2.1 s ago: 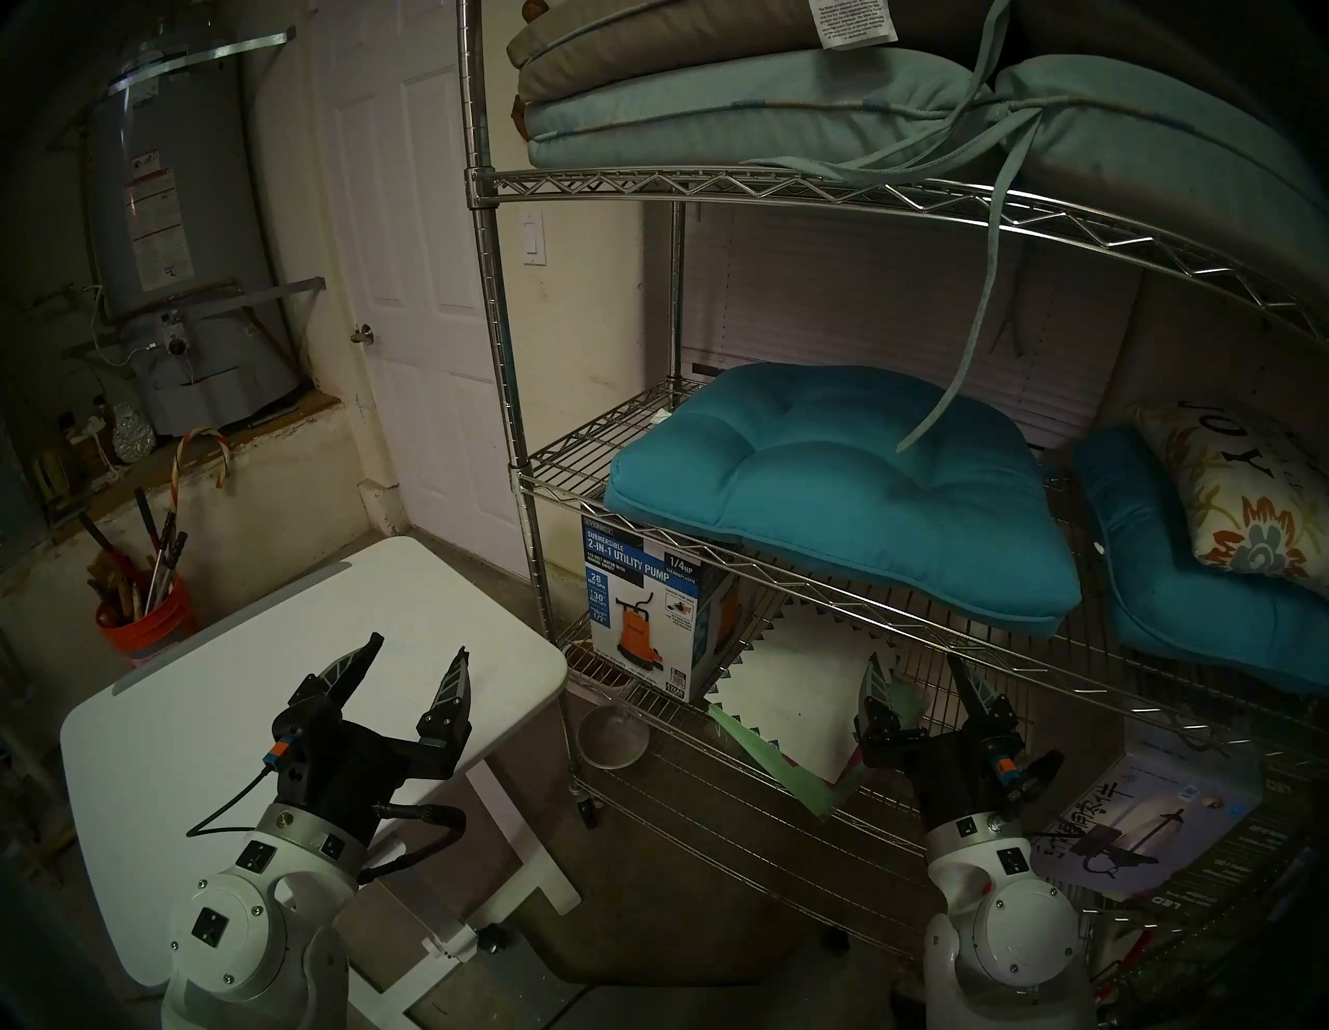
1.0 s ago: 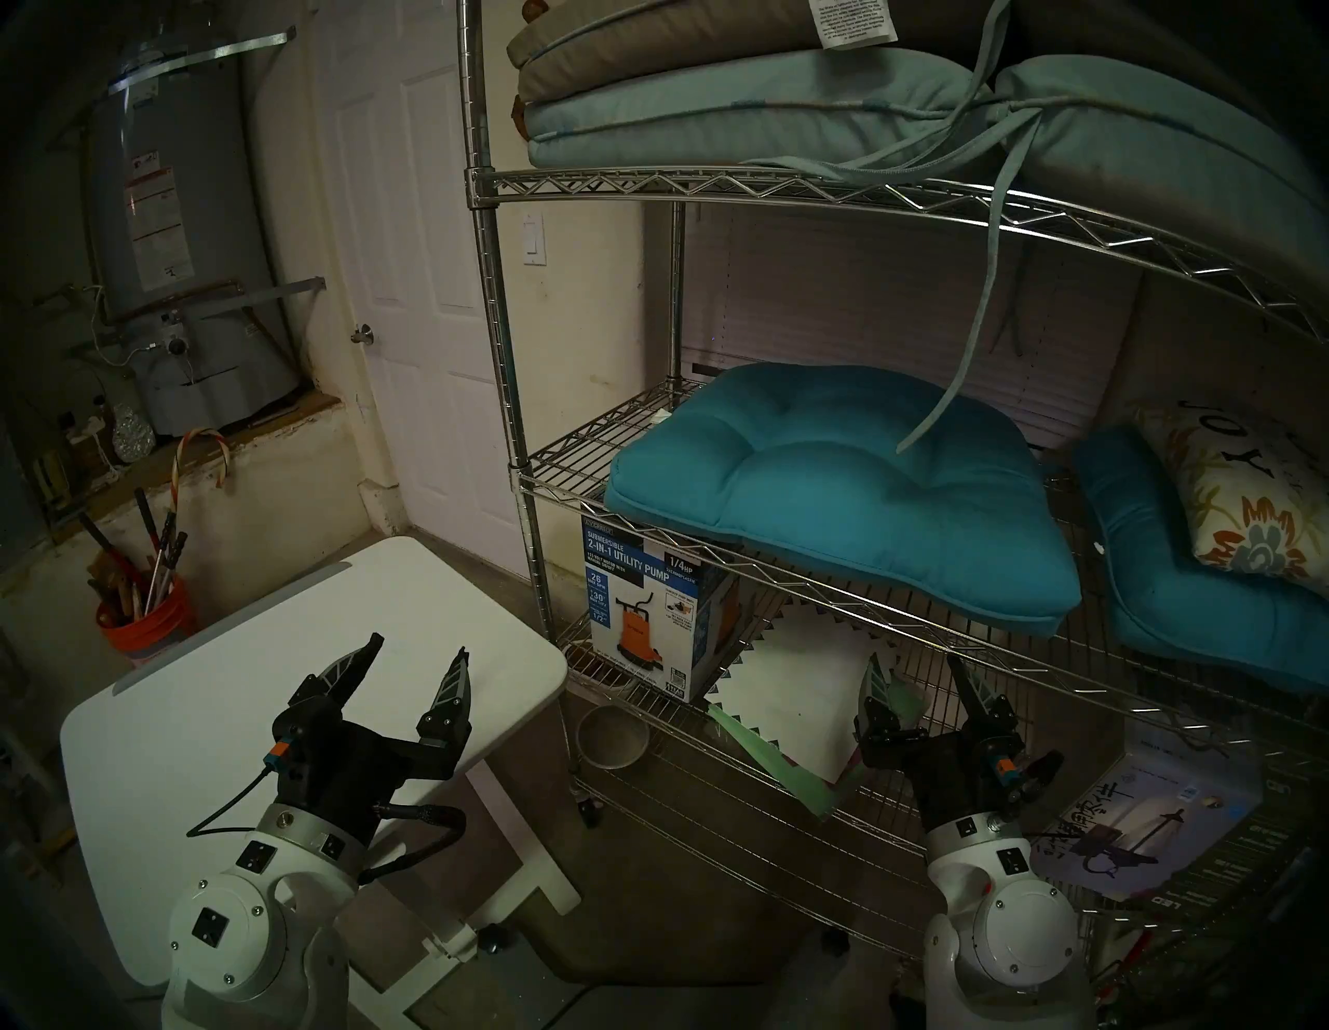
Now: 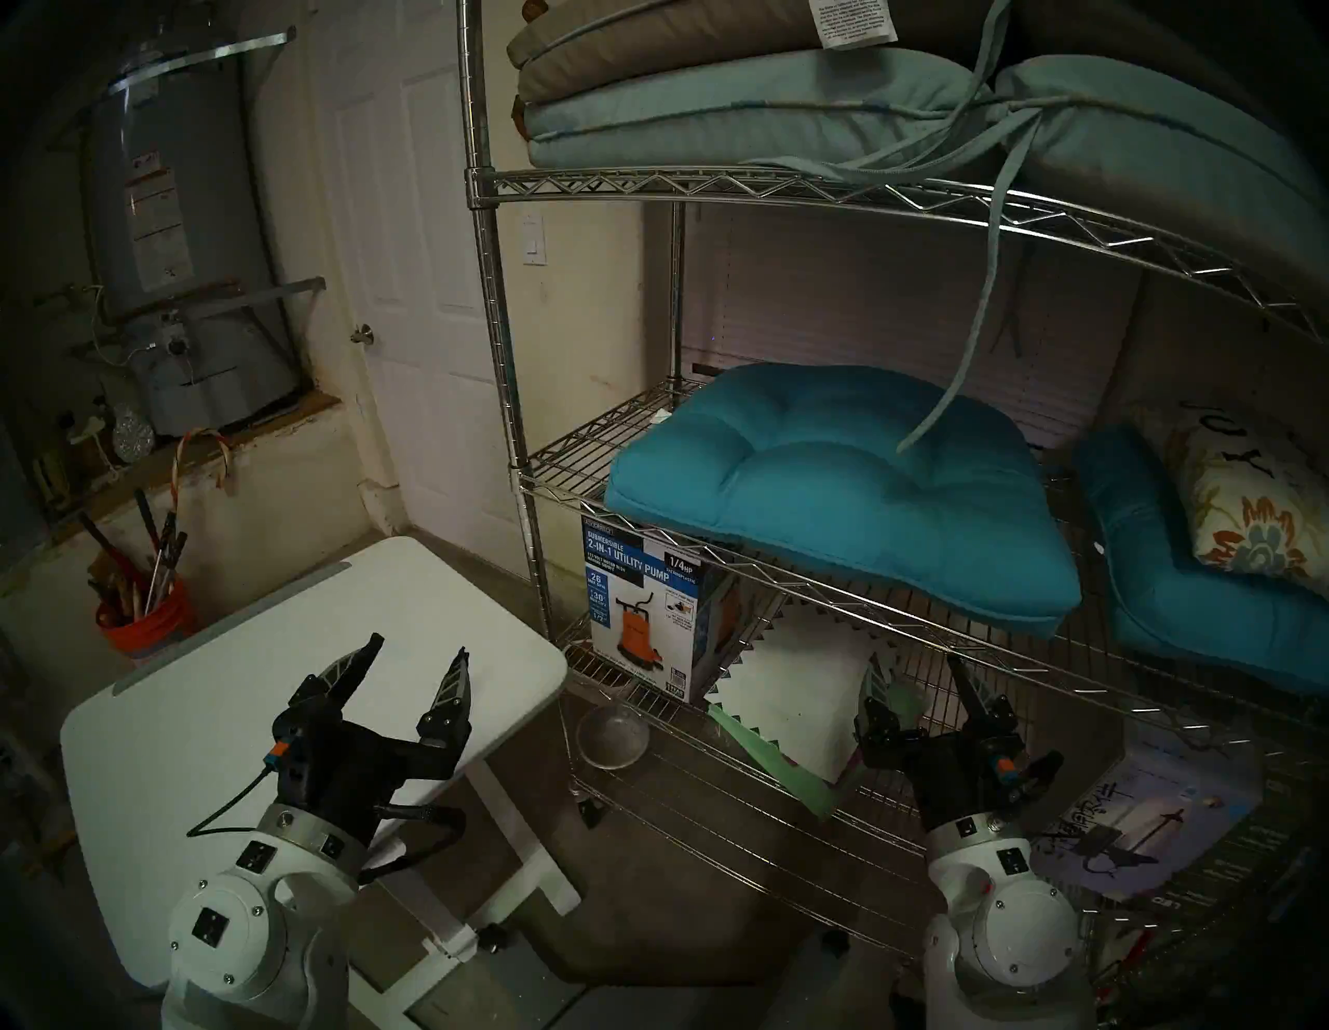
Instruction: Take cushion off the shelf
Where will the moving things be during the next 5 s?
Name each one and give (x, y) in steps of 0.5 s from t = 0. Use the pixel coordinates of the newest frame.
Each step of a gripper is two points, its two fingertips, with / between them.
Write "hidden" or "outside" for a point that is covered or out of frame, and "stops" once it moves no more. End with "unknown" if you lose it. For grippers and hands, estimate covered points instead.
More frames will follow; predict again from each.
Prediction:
robot's left gripper: (382, 642)/(461, 651) (378, 640)/(458, 650) (380, 601)/(464, 632) (402, 550)/(478, 593) (443, 521)/(501, 574) (513, 480)/(557, 540) (535, 464)/(572, 526) (547, 462)/(571, 526) (592, 451)/(602, 514) (588, 429)/(598, 492) (583, 441)/(595, 503)

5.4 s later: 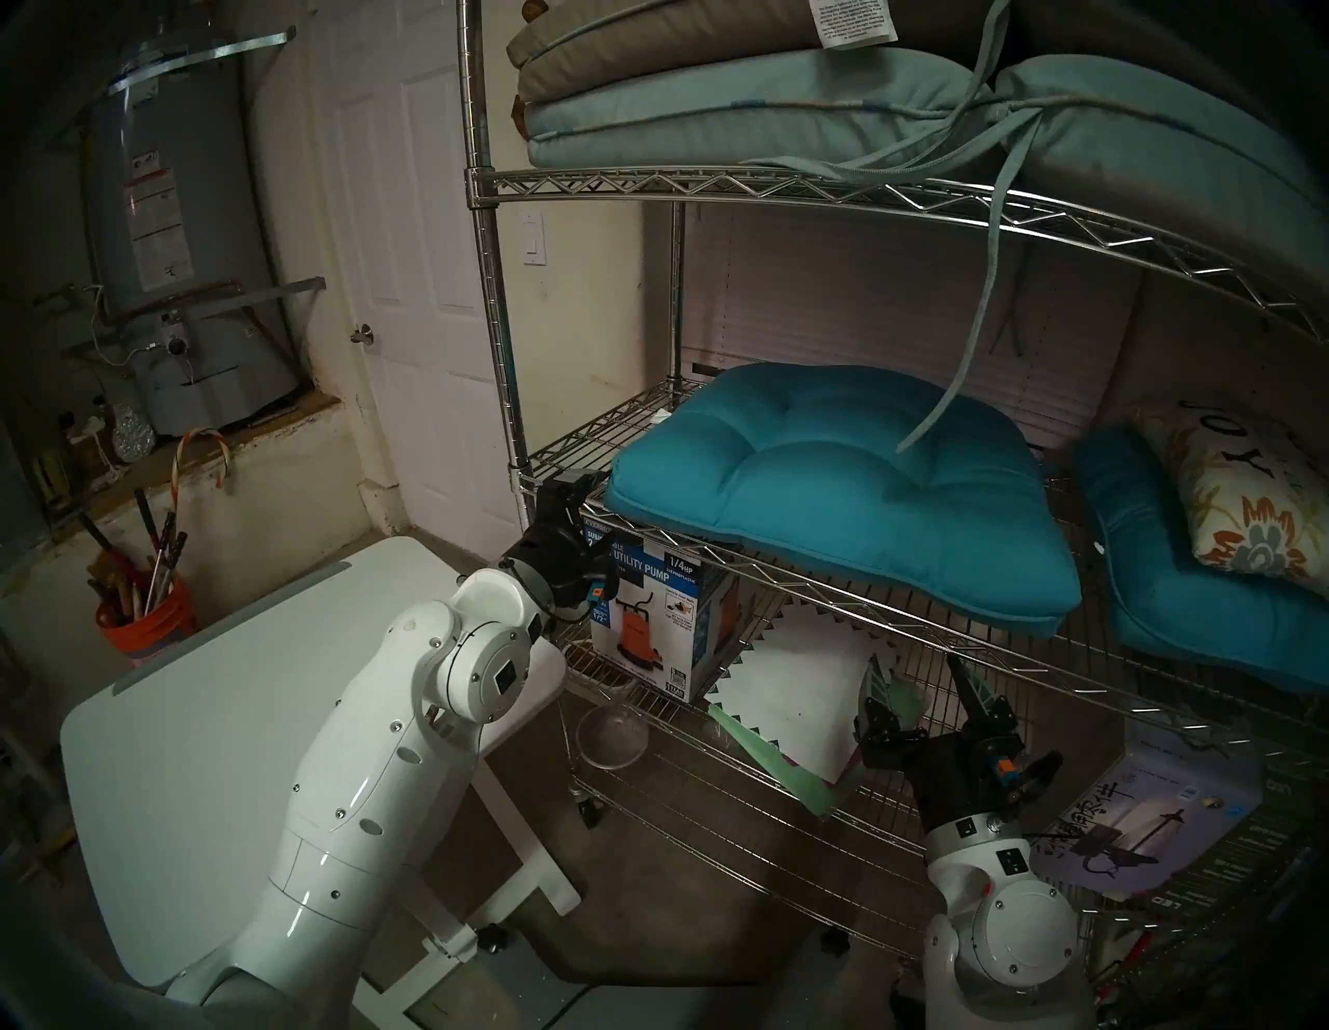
teal tufted cushion: (847, 486) (847, 486) (847, 486) (849, 484) (849, 482) (849, 482) (831, 496) (766, 513) (758, 517) stops
robot's left gripper: (604, 471)/(611, 530) (619, 465)/(623, 522) (618, 463)/(621, 521) (619, 443)/(622, 504) (622, 444)/(627, 487) (621, 465)/(623, 473) (587, 473)/(589, 482) (505, 462)/(507, 471) (499, 472)/(501, 480) stops

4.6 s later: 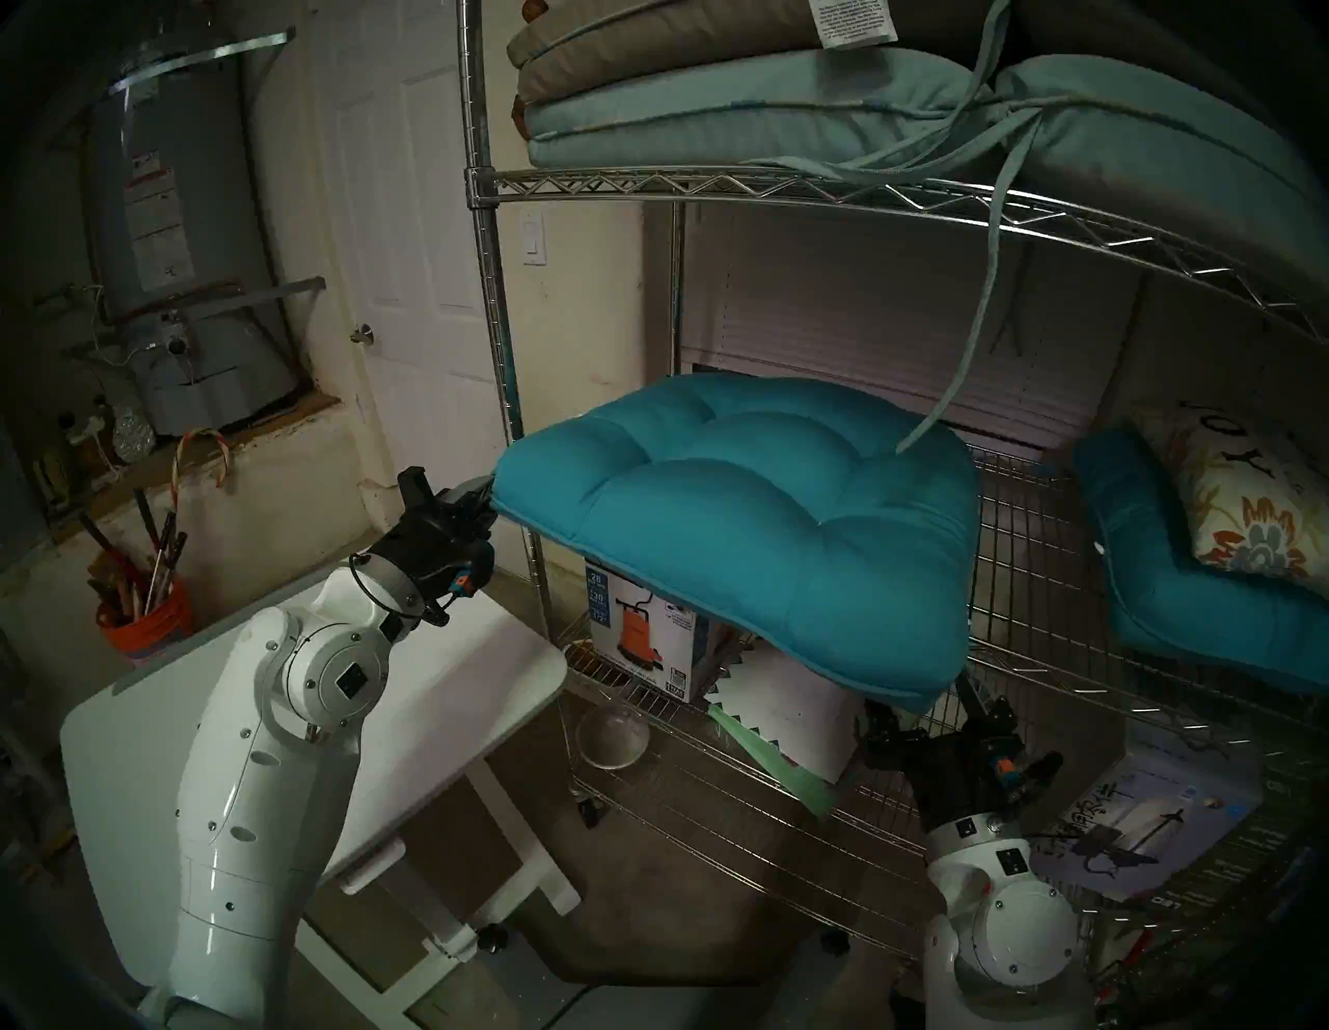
robot's right gripper: (943, 659)/(872, 658) (943, 659)/(872, 658) (943, 659)/(872, 658) (943, 659)/(872, 658) (943, 659)/(872, 658) (952, 668)/(877, 675) (985, 670)/(901, 684) (1002, 669)/(911, 693) (977, 673)/(884, 706) (951, 659)/(871, 703) (938, 662)/(868, 709)

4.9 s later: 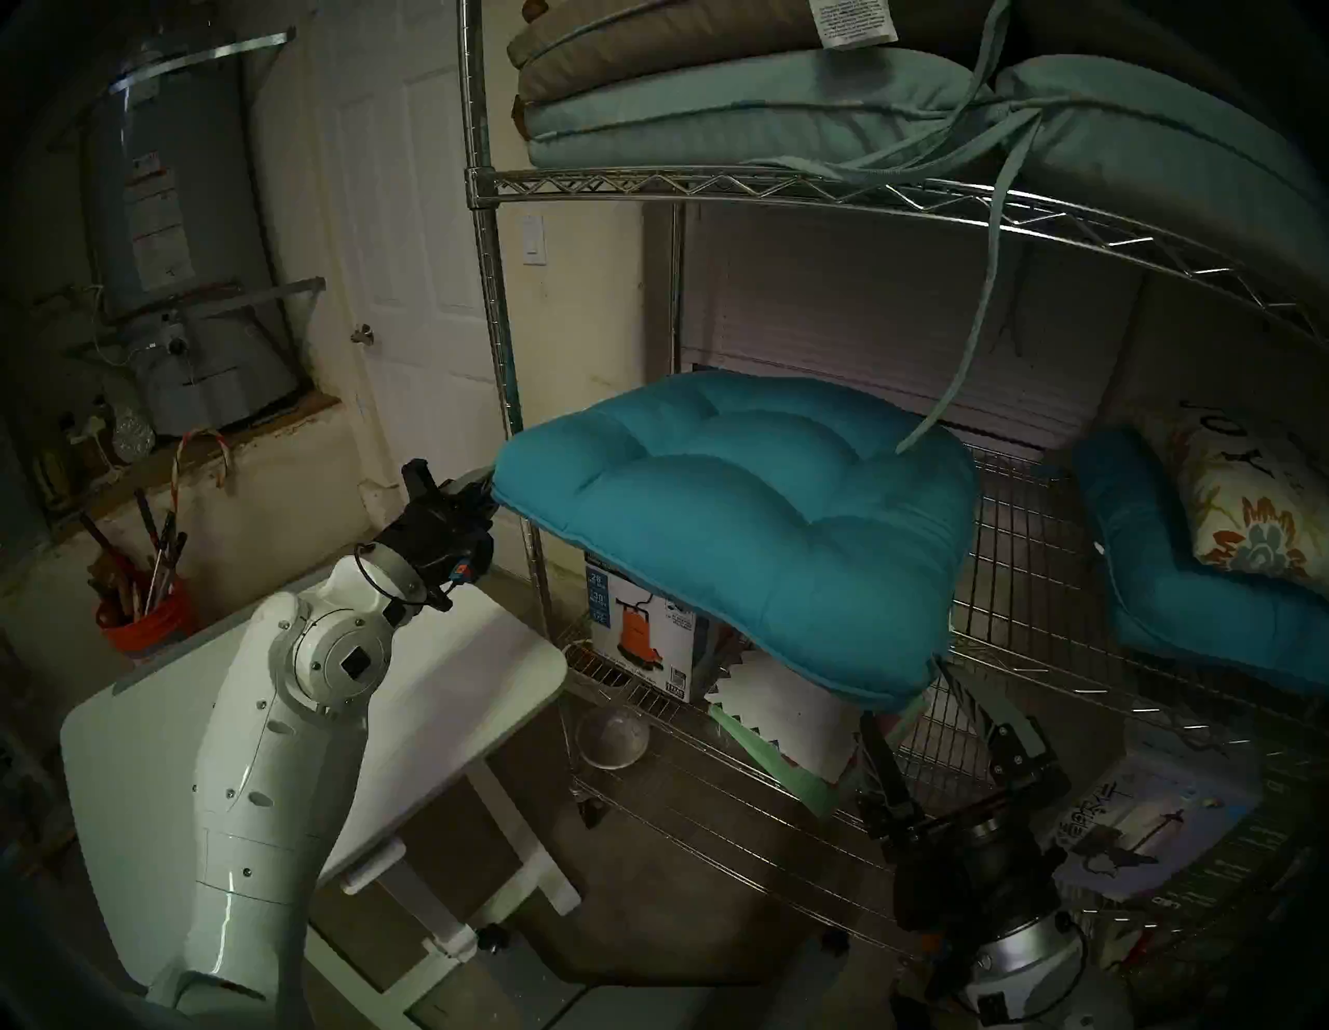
robot's right gripper: (940, 661)/(868, 708) (926, 664)/(867, 711) (915, 653)/(856, 701) (898, 667)/(845, 714) (902, 649)/(851, 695) (888, 626)/(840, 674) (903, 604)/(854, 654) (926, 609)/(872, 661) (927, 607)/(872, 659) (913, 599)/(861, 652) (898, 591)/(849, 643)

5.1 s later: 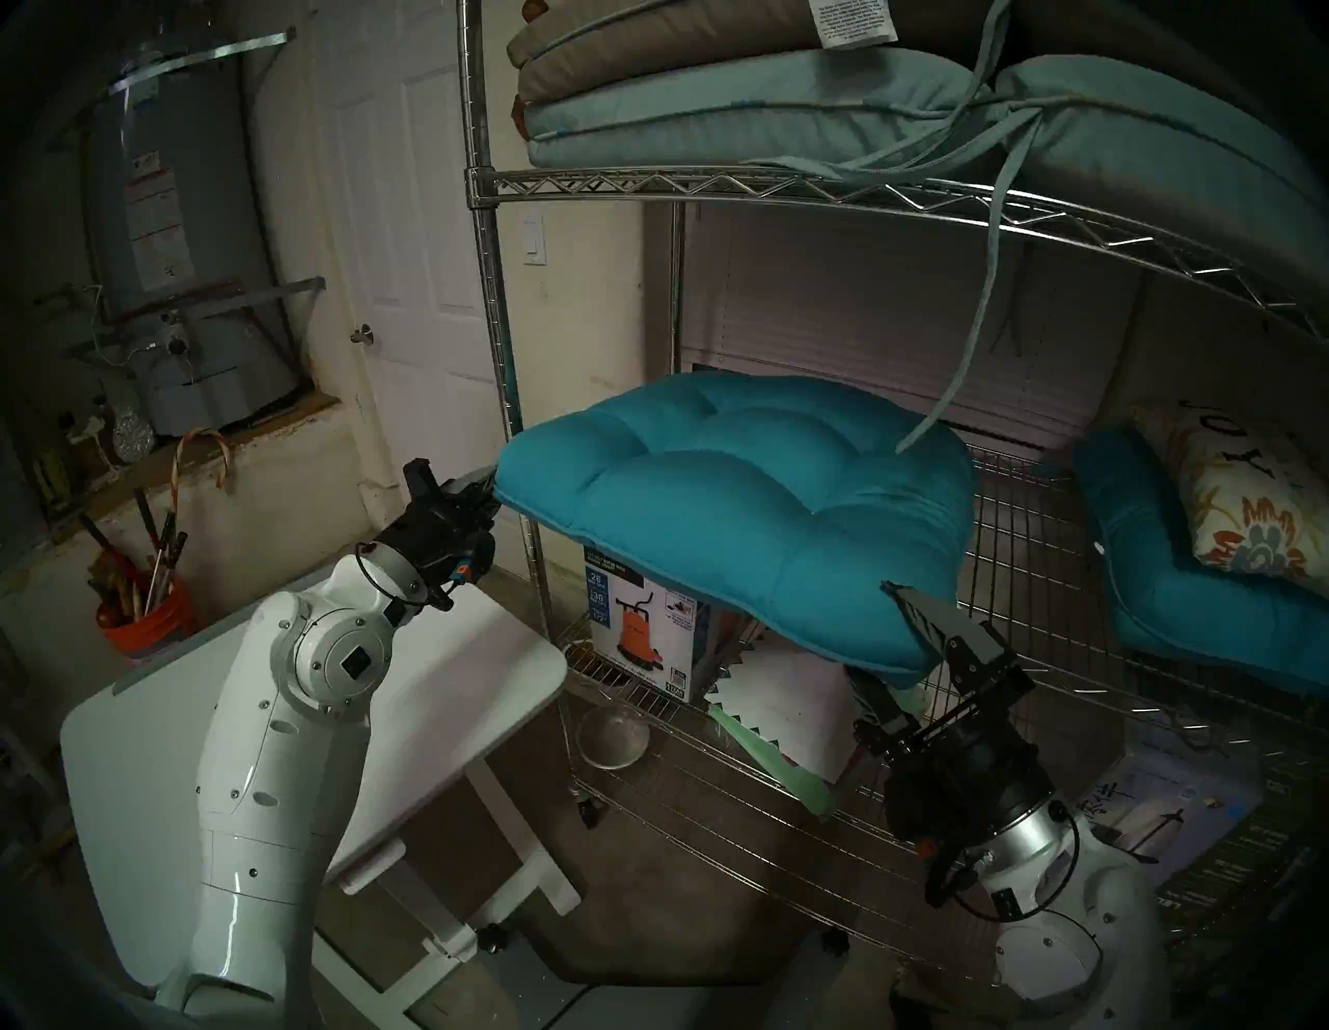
teal tufted cushion: (754, 505) (752, 503) (748, 496) (751, 495) (746, 497) (742, 500) (757, 502) (767, 509) (744, 519) (721, 534) (698, 552)
robot's left gripper: (503, 466)/(506, 474) (503, 466)/(506, 474) (504, 466)/(507, 474) (506, 467)/(509, 475) (502, 471)/(506, 479) (495, 481)/(499, 490) (529, 497)/(534, 506) (544, 511)/(550, 520) (503, 525)/(510, 534) (468, 553)/(477, 561) (418, 579)/(429, 586)
robot's right gripper: (895, 586)/(847, 638) (884, 576)/(840, 628) (888, 571)/(850, 616) (883, 586)/(869, 602) (877, 595)/(862, 611) (876, 590)/(860, 605) (938, 584)/(921, 598) (983, 595)/(965, 608) (974, 602)/(955, 615) (959, 618)/(938, 631) (940, 638)/(918, 652)

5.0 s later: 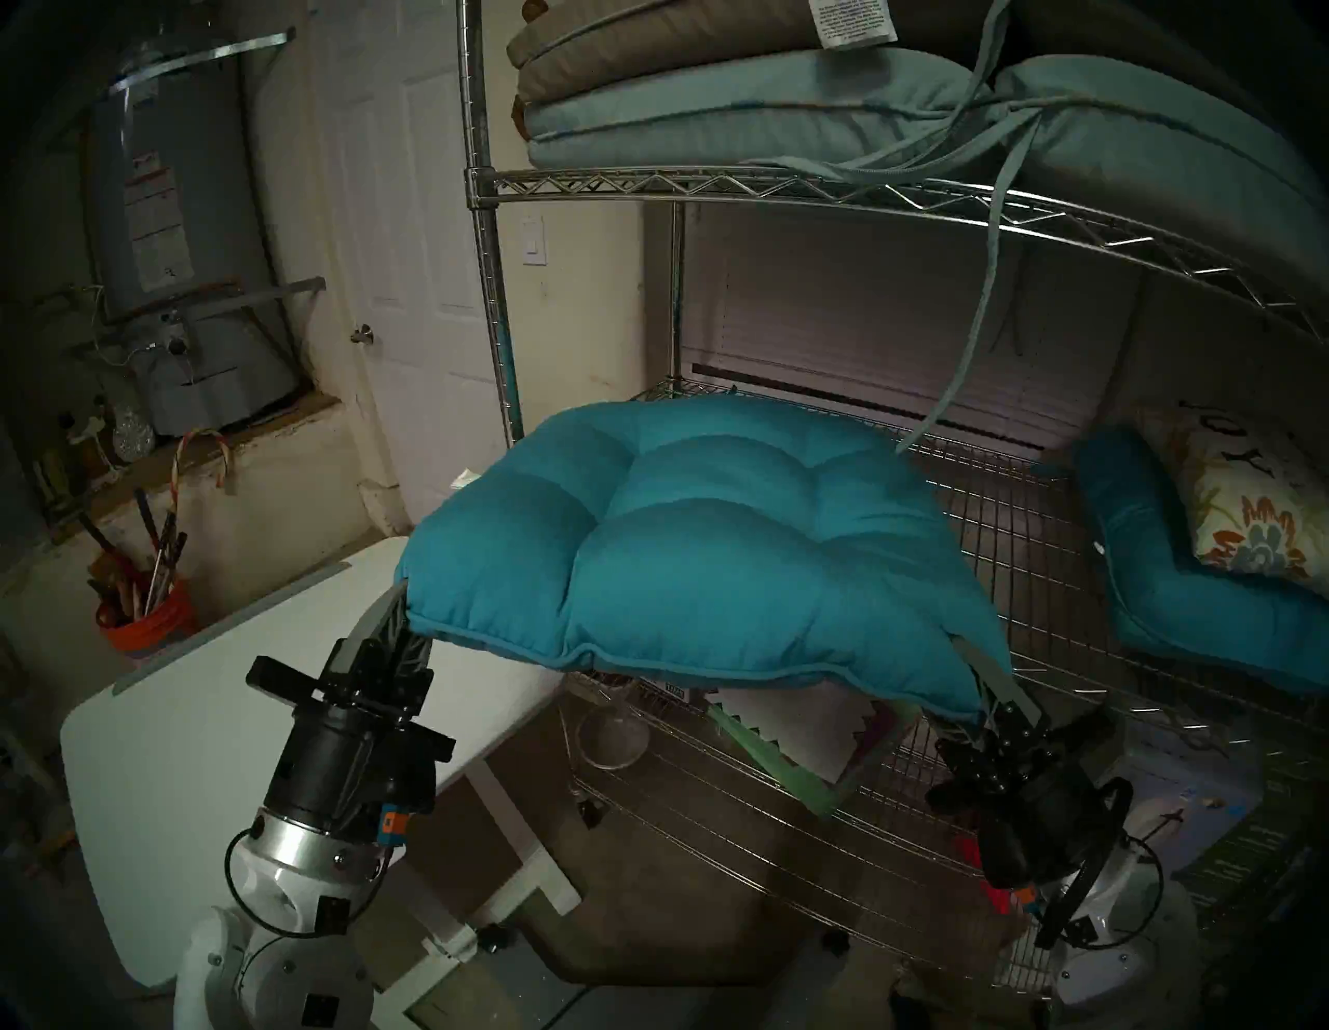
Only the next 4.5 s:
teal tufted cushion: (698, 552) (664, 567) (629, 581) (588, 602) (546, 623) (505, 644) (462, 696) (419, 748) (390, 794) (420, 817)
robot's left gripper: (418, 579)/(429, 586) (356, 608)/(369, 614) (297, 659)/(311, 664) (242, 716)/(258, 721) (184, 733)/(200, 738) (127, 739)/(138, 745) outside stops
robot's right gripper: (940, 638)/(918, 652) (920, 648)/(898, 662) (906, 651)/(884, 667) (895, 651)/(873, 667) (874, 655)/(851, 671) (841, 672)/(818, 689) (805, 696)/(783, 716) (758, 736)/(737, 756) (721, 770)/(701, 791) (694, 776)/(677, 796)

